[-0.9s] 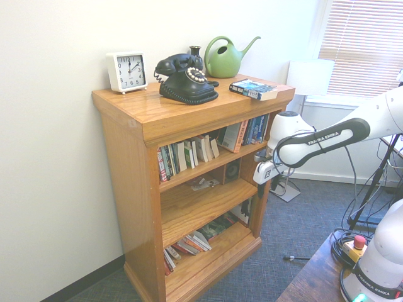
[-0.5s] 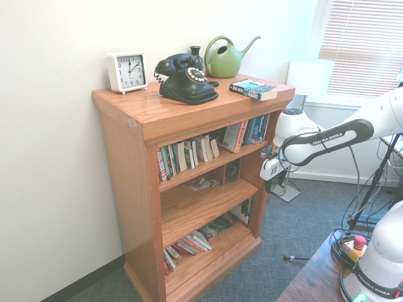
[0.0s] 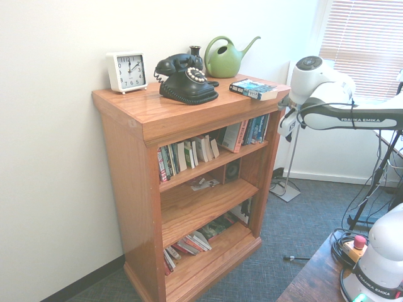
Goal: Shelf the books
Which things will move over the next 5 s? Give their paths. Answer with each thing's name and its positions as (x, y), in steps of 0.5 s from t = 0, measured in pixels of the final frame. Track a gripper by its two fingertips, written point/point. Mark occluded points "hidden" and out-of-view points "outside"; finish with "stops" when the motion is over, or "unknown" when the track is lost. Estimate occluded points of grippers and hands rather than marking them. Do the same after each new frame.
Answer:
blue paperback book: (253, 89) (253, 89) hidden hidden (253, 89) (253, 89) (253, 88) (255, 88) (262, 88) (269, 89) (270, 105)
robot gripper: (289, 142)/(303, 129) (290, 120)/(300, 104) (277, 113)/(285, 95) (267, 107)/(271, 88) (265, 104)/(269, 86) (263, 100)/(266, 84) (262, 98)/(264, 86) (261, 96)/(264, 89) (265, 94)/(269, 88) (269, 93)/(274, 88) (269, 108)/(274, 104)

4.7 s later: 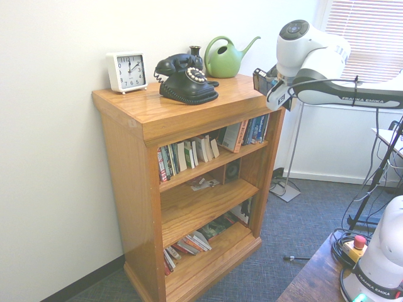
blue paperback book: (272, 89) (269, 115) (266, 142) (254, 151) (245, 150) (241, 150) (234, 147) (228, 147) (224, 145) (221, 144) (220, 143)
robot gripper: (270, 92)/(276, 88) (268, 119)/(273, 115) (265, 146)/(271, 142) (254, 154)/(260, 150) (244, 154)/(250, 150) (240, 153)/(246, 150) (233, 151)/(239, 147) (226, 151)/(232, 147) (222, 149)/(227, 145) (219, 148)/(224, 144) (216, 147)/(224, 142)

